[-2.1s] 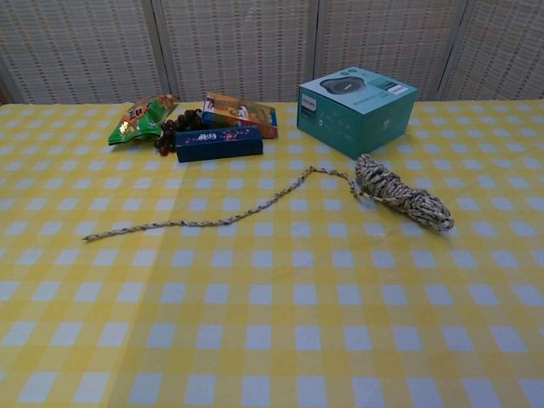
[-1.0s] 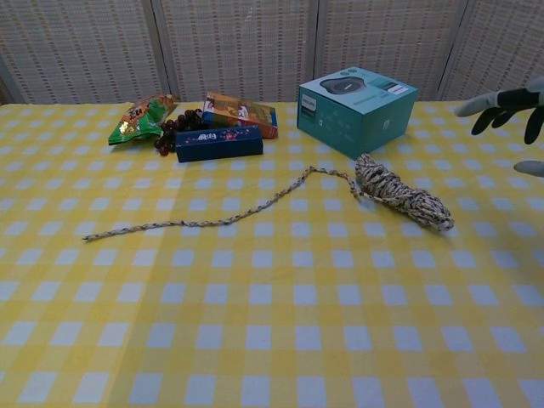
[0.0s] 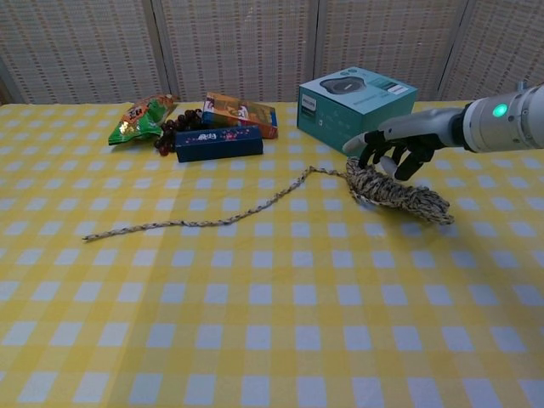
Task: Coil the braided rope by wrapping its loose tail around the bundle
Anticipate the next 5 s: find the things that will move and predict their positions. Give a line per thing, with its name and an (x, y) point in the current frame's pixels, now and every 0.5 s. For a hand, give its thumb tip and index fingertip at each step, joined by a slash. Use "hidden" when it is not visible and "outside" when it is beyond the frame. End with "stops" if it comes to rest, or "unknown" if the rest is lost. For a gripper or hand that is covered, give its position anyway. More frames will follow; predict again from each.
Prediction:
braided rope bundle: (352, 195) (338, 202) (338, 203) (338, 203) (338, 202) (336, 194) (335, 176) (342, 157) (345, 152) (345, 154) (347, 159)
left robot hand: outside outside outside outside outside outside outside (13, 179)/(40, 145) (76, 194)/(93, 171) (109, 211)/(117, 195) (129, 230)/(135, 217)
right robot hand: (382, 160)/(344, 150) (380, 188)/(332, 155) (404, 208)/(354, 148) (396, 219)/(363, 178) (385, 216)/(368, 189) (383, 204)/(372, 181) (378, 181)/(368, 156) (392, 155)/(381, 127) (397, 147)/(387, 118) (397, 150)/(386, 122) (400, 156)/(388, 129)

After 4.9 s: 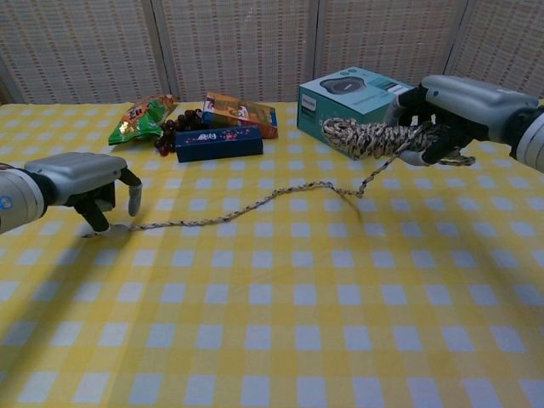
braided rope bundle: (347, 158) (347, 161) (348, 163) (346, 159) (330, 136) (298, 118) (230, 114) (183, 122) (155, 115) (162, 88) (208, 13)
left robot hand: (128, 229)/(133, 214) (135, 233)/(140, 225) (137, 230)/(141, 225) (134, 220)/(135, 216) (110, 170)/(110, 166) (99, 89)/(96, 84) outside outside outside outside (90, 14)/(88, 5)
right robot hand: (400, 156)/(388, 128) (400, 158)/(389, 131) (400, 160)/(389, 134) (400, 156)/(387, 129) (390, 133)/(378, 104) (352, 120)/(342, 88) (269, 125)/(259, 94) (211, 135)/(197, 101) (189, 130)/(168, 90) (201, 110)/(178, 63) (235, 21)/(217, 0)

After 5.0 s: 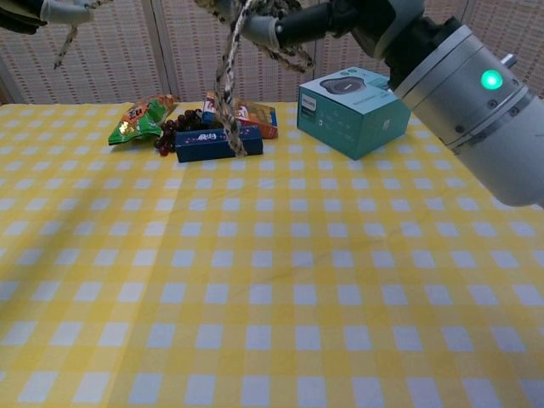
braided rope bundle: (208, 13) (204, 1) (98, 41) (204, 21) (227, 21) (206, 44) (169, 73) (144, 75) (127, 45) (145, 18) (200, 5)
left robot hand: (90, 14)/(88, 5) (53, 74)/(49, 65) (31, 106)/(28, 99) (9, 52)/(10, 43) outside outside outside outside outside (65, 7)/(63, 0) outside
right robot hand: (235, 21)/(217, 0) outside outside outside (251, 20)/(242, 0) (224, 58)/(216, 19) (190, 90)/(183, 51) (168, 99)/(159, 55) (151, 73)/(147, 24) (138, 48)/(139, 0) outside

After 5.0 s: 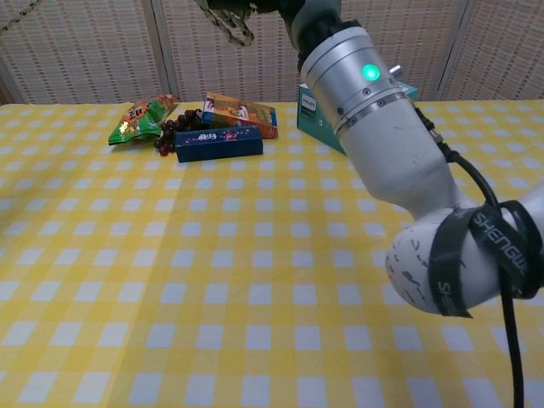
braided rope bundle: (204, 4) (244, 3) (220, 4) (180, 21) (163, 39) (141, 68) (126, 80) (109, 74) (97, 55) (132, 20) (169, 8)
left robot hand: outside outside outside outside outside outside outside outside outside (85, 29)/(83, 20) (81, 53)/(81, 44)
right robot hand: outside outside (212, 0)/(223, 0) (184, 34)/(189, 4) (169, 59)/(170, 26) (149, 92)/(152, 53) (134, 112)/(142, 66) (122, 112)/(128, 58) (104, 95)/(115, 37) (104, 45)/(129, 0) (131, 8)/(154, 0)

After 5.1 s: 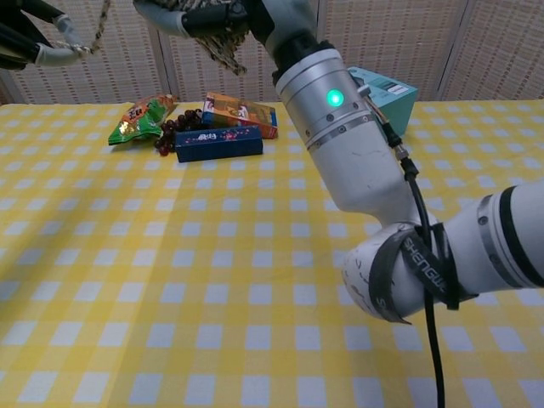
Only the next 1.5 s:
braided rope bundle: (174, 7) (212, 10) (273, 8) (327, 8)
left robot hand: (81, 56)/(81, 48) (62, 84)/(82, 53) (19, 42)/(20, 26) outside
right robot hand: (135, 3)/(157, 0) (167, 0)/(186, 0) (233, 1)/(246, 0) (283, 5)/(293, 0)

